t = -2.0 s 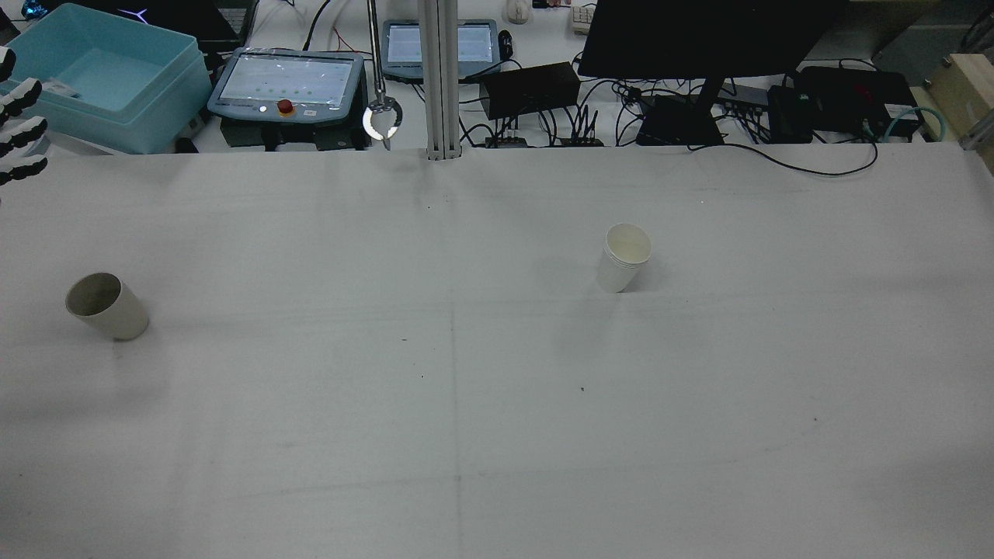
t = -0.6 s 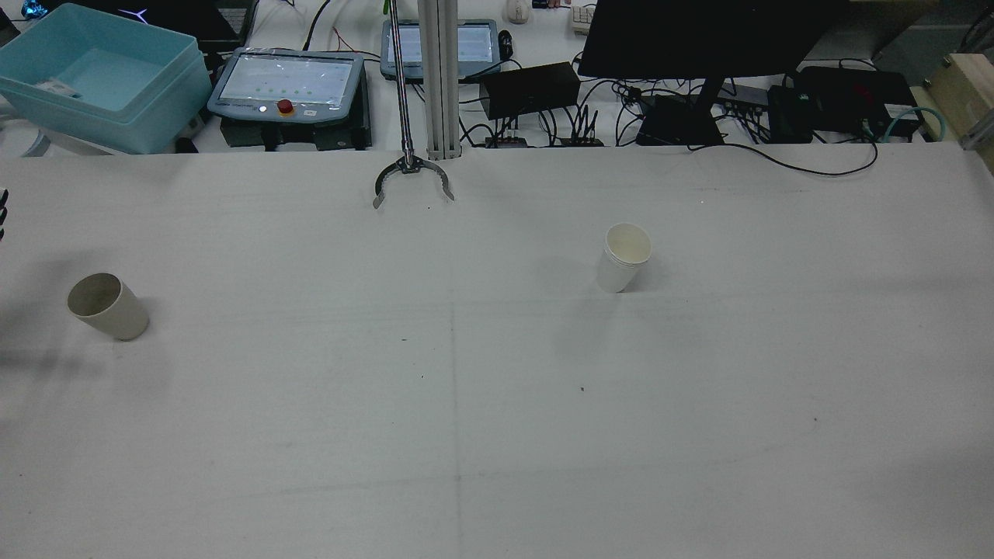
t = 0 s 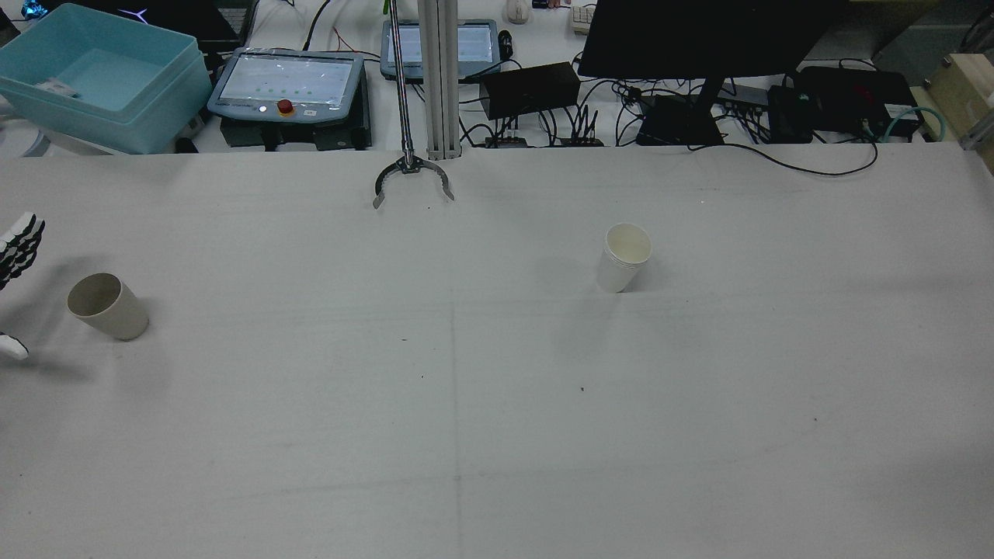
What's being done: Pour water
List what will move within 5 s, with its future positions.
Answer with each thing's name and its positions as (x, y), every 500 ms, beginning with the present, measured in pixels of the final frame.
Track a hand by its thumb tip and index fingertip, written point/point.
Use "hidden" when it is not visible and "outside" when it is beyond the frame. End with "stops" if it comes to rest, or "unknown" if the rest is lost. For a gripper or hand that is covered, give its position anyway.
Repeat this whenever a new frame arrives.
beige paper cup: (109, 307) (109, 307) (109, 307) (109, 307) (109, 306) (110, 302) (109, 298) (107, 290) (103, 277) (99, 263) (92, 262)
left robot hand: (28, 356)/(34, 216) (43, 349)/(60, 220) (77, 348)/(92, 224) (101, 348)/(114, 228) (114, 345)/(133, 239) (126, 333)/(148, 254) (133, 317)/(141, 258) (135, 301)/(134, 253) (129, 287)/(129, 239) (124, 272)/(123, 225) (118, 269)/(116, 223)
right robot hand: outside (986, 104)/(992, 31) (980, 107)/(992, 29) (976, 108)/(992, 27) (973, 108)/(990, 25) (971, 112)/(984, 24) (967, 115)/(976, 23) (933, 133)/(940, 41) (856, 172)/(866, 87) (779, 211)/(791, 133) (721, 238)/(735, 166)

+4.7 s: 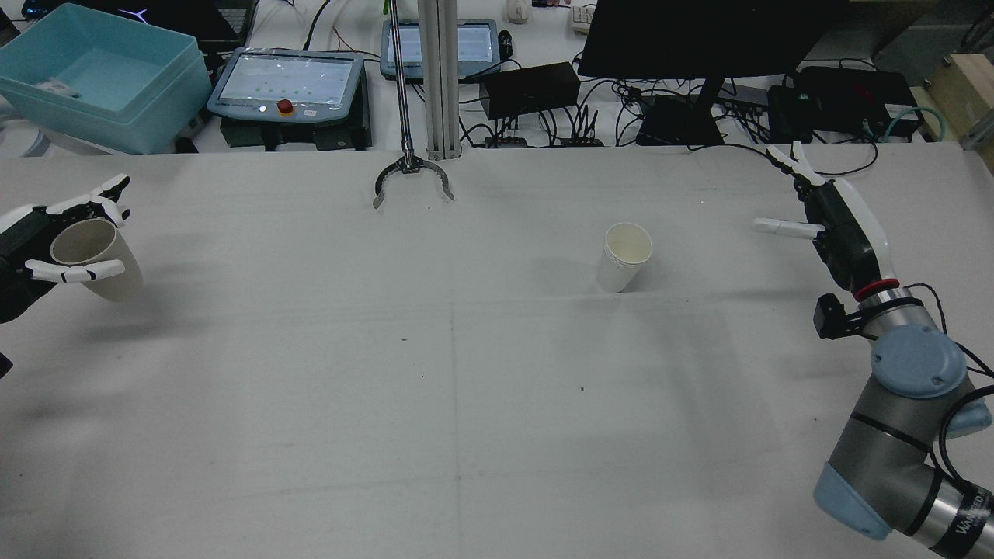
beige paper cup: (98, 259) (90, 263) (86, 264) (84, 265) (84, 264) (78, 268) (70, 273) (67, 275) (76, 272) (213, 228) (340, 258)
stack of white paper cups: (624, 256) (624, 256) (624, 256) (624, 256) (624, 256) (622, 257) (614, 260) (609, 266) (609, 262) (637, 187) (642, 156)
left robot hand: (123, 267)/(121, 220) (116, 269)/(114, 224) (113, 270)/(112, 226) (112, 271)/(110, 228) (111, 270)/(109, 227) (105, 274)/(103, 230) (95, 279)/(94, 235) (92, 281)/(91, 238) (101, 279)/(100, 235) (238, 236)/(237, 191) (367, 272)/(369, 224)
right robot hand: (755, 224)/(767, 148) (705, 244)/(721, 175) (680, 255)/(698, 187) (649, 268)/(671, 196) (631, 267)/(656, 198) (609, 275)/(633, 206) (584, 281)/(610, 224) (575, 276)/(597, 238) (576, 262)/(592, 229) (600, 191)/(622, 146) (596, 170)/(617, 113)

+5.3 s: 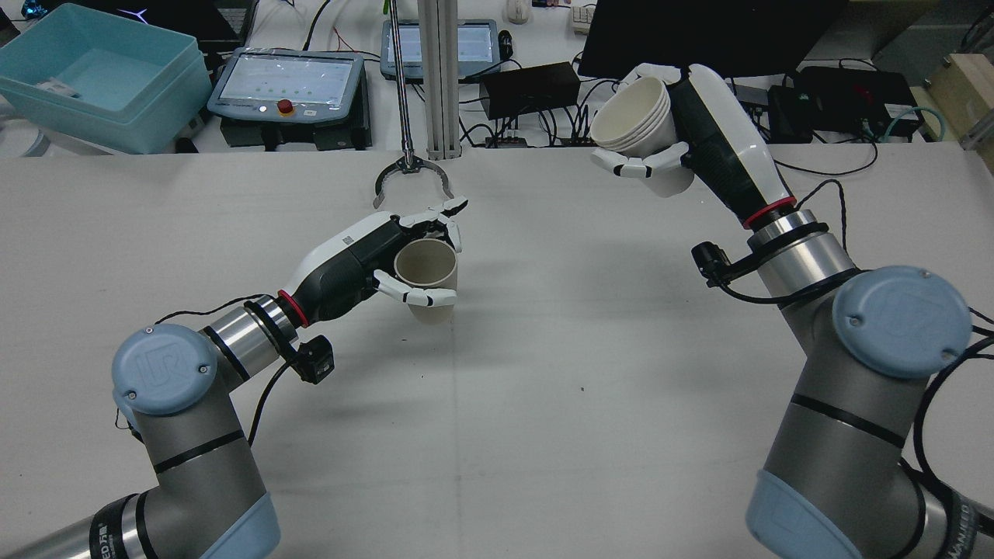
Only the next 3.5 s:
beige paper cup: (427, 278) (455, 280) (482, 293) (419, 241) (323, 218) (163, 233) (73, 255) (53, 261)
stack of white paper cups: (645, 135) (655, 150) (616, 163) (656, 152) (714, 122) (763, 98) (769, 113) (763, 122)
left robot hand: (455, 297)/(460, 247) (483, 300)/(489, 249) (510, 316)/(516, 263) (447, 258)/(451, 208) (351, 229)/(351, 183) (193, 238)/(186, 197) (100, 255)/(92, 218) (78, 262)/(70, 225)
right robot hand: (593, 155)/(613, 90) (602, 192)/(622, 100) (570, 212)/(590, 108) (608, 187)/(630, 104) (663, 140)/(692, 76) (711, 102)/(747, 48) (717, 118)/(748, 66) (713, 128)/(743, 77)

